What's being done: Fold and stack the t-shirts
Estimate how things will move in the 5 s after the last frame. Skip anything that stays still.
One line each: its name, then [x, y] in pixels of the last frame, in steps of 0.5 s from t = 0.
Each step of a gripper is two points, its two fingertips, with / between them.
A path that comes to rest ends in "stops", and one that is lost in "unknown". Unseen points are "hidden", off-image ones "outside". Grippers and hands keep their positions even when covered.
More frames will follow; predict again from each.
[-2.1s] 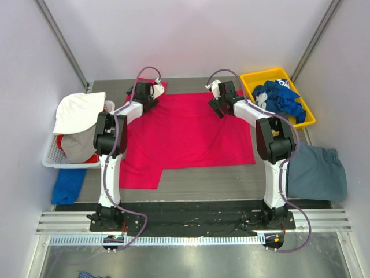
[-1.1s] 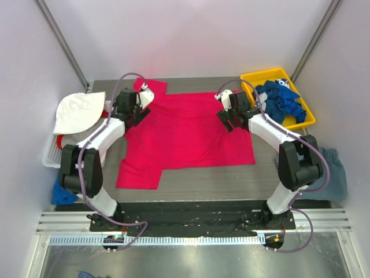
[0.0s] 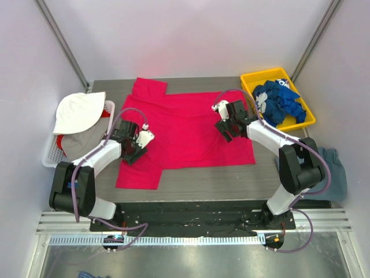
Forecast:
robot's left gripper: [125, 153]/[132, 161] [128, 160]/[130, 162] [125, 166]/[127, 169] [118, 155]/[129, 165] [123, 127]/[134, 135] [125, 121]/[134, 129] [124, 119]/[133, 128] [126, 114]/[134, 123] [123, 114]/[133, 123] [126, 146]/[135, 157] [129, 168]/[137, 180]
robot's right gripper: [228, 136]/[240, 126] [229, 138]/[241, 128] [229, 138]/[241, 128] [229, 138]/[240, 128] [230, 134]/[242, 124] [232, 135]/[243, 125] [236, 133]/[246, 123] [239, 131]/[249, 122] [239, 135]/[250, 125] [237, 136]/[249, 126] [235, 138]/[247, 128]

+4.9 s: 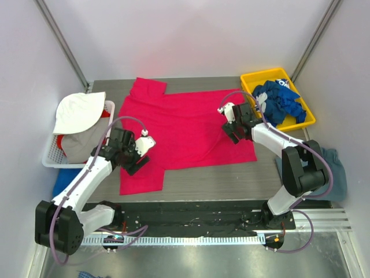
robot's left gripper: [129, 158]/[138, 169] [130, 175]/[137, 187] [131, 179]/[137, 192] [130, 178]/[134, 191] [131, 172]/[136, 186] [133, 173]/[135, 188] [134, 171]/[134, 186] [136, 181]/[135, 196] [139, 184]/[137, 199] [143, 187]/[140, 203] [144, 188]/[140, 204]

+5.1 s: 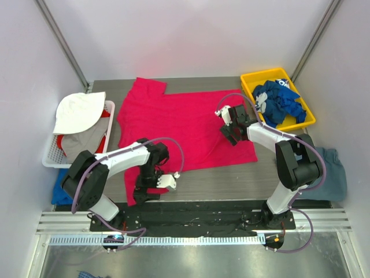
robot's left gripper: [143, 189]/[139, 205] [148, 172]/[145, 192] [131, 151]/[136, 170] [123, 145]/[129, 164] [124, 146]/[130, 164] [123, 145]/[128, 163] [118, 143]/[122, 161] [119, 142]/[124, 159] [123, 129]/[132, 147] stops
robot's right gripper: [234, 140]/[246, 130] [234, 139]/[245, 129] [237, 133]/[247, 122] [241, 128]/[250, 117] [240, 130]/[249, 119] [234, 123]/[245, 113] [236, 128]/[248, 117] [238, 136]/[249, 124] [240, 151]/[249, 139] [239, 153]/[247, 140] [239, 159]/[246, 146]

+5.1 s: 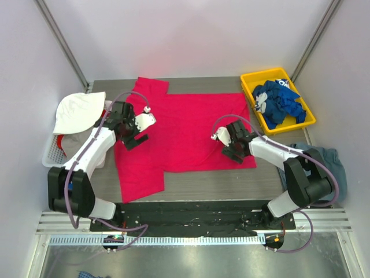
robot's left gripper: [124, 127]/[134, 144] [132, 145]/[141, 163] [139, 172]/[140, 193] [156, 172]/[158, 190] [159, 176]/[162, 192] [161, 187]/[162, 191] [161, 188]/[162, 190] [161, 188]/[162, 190] [161, 188]/[161, 189] [160, 178]/[160, 178] [157, 160]/[157, 160]
robot's right gripper: [239, 158]/[247, 145] [239, 146]/[250, 135] [245, 160]/[253, 150] [245, 160]/[252, 150] [246, 161]/[253, 151] [248, 165]/[255, 156] [251, 175]/[255, 166] [252, 172]/[256, 164] [253, 164]/[253, 164] [254, 164]/[254, 164] [252, 156]/[252, 156]

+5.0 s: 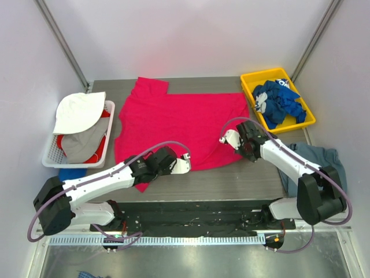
red t-shirt: [177, 133] [180, 125] [180, 123] [180, 121] stops
robot's left gripper: [158, 162]/[158, 162] [152, 137]/[152, 137] [150, 128]/[151, 128] [150, 122]/[150, 122] [153, 117]/[153, 117] [155, 114]/[155, 114] [152, 106]/[155, 115] [145, 115]/[152, 133] [147, 122]/[153, 141] [147, 128]/[152, 146] [146, 131]/[151, 148]
robot's right gripper: [253, 156]/[253, 156] [250, 145]/[250, 145] [251, 134]/[251, 134] [249, 129]/[249, 129] [250, 129]/[250, 129] [250, 131]/[250, 131] [251, 131]/[251, 131] [249, 138]/[258, 126] stops

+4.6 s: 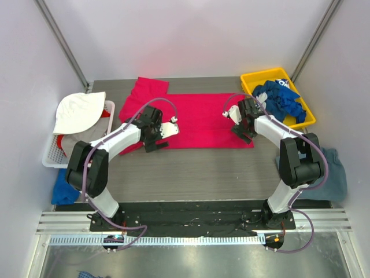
robot's left gripper: [147, 130]/[152, 147] [146, 131]/[151, 147] [145, 130]/[149, 144] [145, 130]/[149, 144] [145, 130]/[149, 143] [145, 130]/[149, 142] [147, 135]/[147, 136] [143, 124]/[143, 124] [134, 120]/[134, 120] [125, 118]/[125, 118] [123, 116]/[125, 118]

